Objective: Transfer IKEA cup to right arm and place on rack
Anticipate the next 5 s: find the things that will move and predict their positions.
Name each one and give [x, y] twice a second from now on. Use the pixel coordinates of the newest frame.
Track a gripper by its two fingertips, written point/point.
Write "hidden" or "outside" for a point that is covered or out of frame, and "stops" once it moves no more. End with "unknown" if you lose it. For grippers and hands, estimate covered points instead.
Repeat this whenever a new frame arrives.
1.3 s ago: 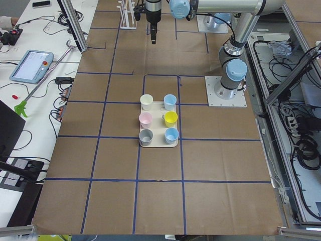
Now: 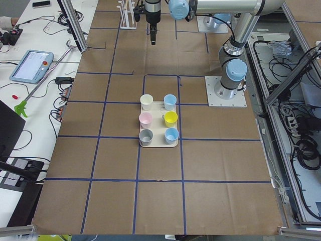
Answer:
cream cup: [146, 102] [146, 102] [146, 102] [146, 102] [146, 102] [146, 102] [146, 102] [146, 102] [146, 102] [146, 103] [142, 92]
robot's left gripper: [154, 45]/[154, 35] [153, 45]/[154, 35] [152, 53]/[153, 42] [151, 67]/[152, 55] [145, 77]/[147, 65] [143, 92]/[145, 81] [144, 99]/[146, 88] [148, 101]/[149, 90] [148, 102]/[149, 92] [148, 100]/[149, 96] [143, 95]/[143, 95]
robot's right gripper: outside outside outside outside outside outside [157, 3]/outside [151, 4]/outside [147, 2]/[146, 0] outside/[147, 3] outside/[149, 2]

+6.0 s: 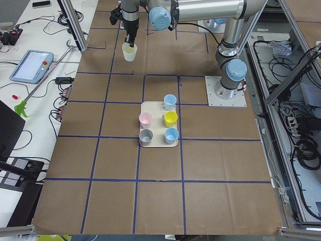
cream cup: [129, 52] [124, 30] [121, 13] [126, 11] [131, 10] [135, 9] [138, 9] stops
robot's left gripper: [132, 48]/[132, 48] [129, 24]/[129, 24] [124, 9]/[124, 8] [131, 11]/[131, 11] [138, 10]/[138, 10] [144, 7]/[144, 7] stops
robot's right gripper: outside outside outside/[153, 0] outside/[153, 2] outside/[153, 5] outside/[150, 10] [140, 0]/[147, 13] [136, 0]/[143, 12] [134, 2]/[141, 14] [134, 4]/[140, 14] [134, 5]/[139, 14]

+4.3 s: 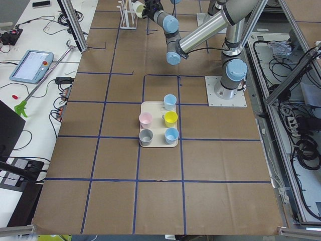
cream cup: [138, 9] [139, 9] [139, 9] [139, 8] [135, 7] [131, 5] [128, 5] hidden hidden [115, 1] [117, 4]
robot's left gripper: [145, 7]/[145, 7] [145, 7]/[145, 7] [143, 7]/[145, 6] [138, 12]/[149, 5] [131, 18]/[143, 10] [117, 30]/[126, 19] [114, 42]/[118, 30] [135, 44]/[137, 34] [150, 42]/[151, 31] [158, 53]/[158, 42] [170, 76]/[169, 65]
robot's right gripper: [134, 3]/[140, 14] [134, 5]/[139, 14] [134, 5]/[139, 13] [134, 5]/[139, 13] [129, 2]/[133, 11] outside/[125, 1] outside outside outside outside [113, 1]/outside

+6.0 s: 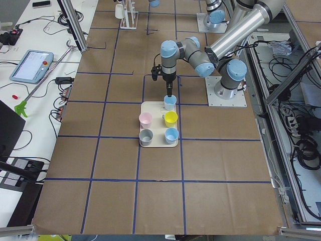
light blue cup: [170, 102] [170, 102] [170, 102] [168, 102] [161, 96] [148, 75] [134, 49] [121, 25] [120, 16] [126, 16] [131, 16]
robot's left gripper: [170, 96]/[170, 86] [170, 101]/[170, 90] [171, 103]/[171, 93] [170, 99]/[170, 98] [162, 93]/[162, 93] [147, 69]/[147, 69] [135, 45]/[135, 45] [123, 18]/[124, 18] [122, 11]/[123, 10] [131, 15]/[131, 15] [139, 15]/[139, 14]
robot's right gripper: [114, 0]/outside outside outside outside outside outside stops

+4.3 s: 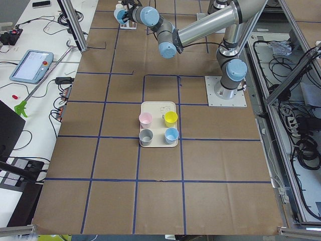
light blue cup: [122, 16] [131, 16] [132, 16] [134, 15] stops
robot's left gripper: [127, 14]/[127, 13] [136, 15]/[137, 15] [140, 14]/[140, 14] [140, 14]/[140, 14] [140, 14]/[140, 14] [140, 14]/[140, 14] [140, 14]/[140, 14] [140, 14]/[140, 14] [140, 14]/[140, 13] [139, 14]/[141, 12] [135, 16]/[146, 9]
robot's right gripper: outside outside outside outside/[140, 5] [137, 3]/[145, 14] [136, 5]/[145, 15] [132, 7]/[141, 17] [130, 11]/[139, 20] [131, 13]/[138, 20] stops

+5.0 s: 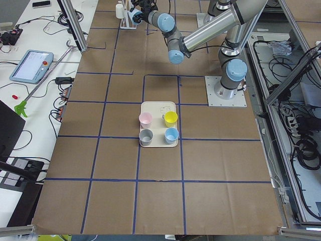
light blue cup: [135, 17] hidden hidden hidden hidden hidden hidden hidden hidden hidden [121, 2]
robot's left gripper: [135, 16]/[146, 9] [129, 21]/[140, 14] [121, 34]/[130, 25] [117, 45]/[123, 35] [137, 46]/[137, 36] [148, 42]/[147, 32] stops
robot's right gripper: [132, 13]/[138, 20] [126, 8]/[132, 16] outside/[124, 4] outside outside outside outside outside outside outside outside

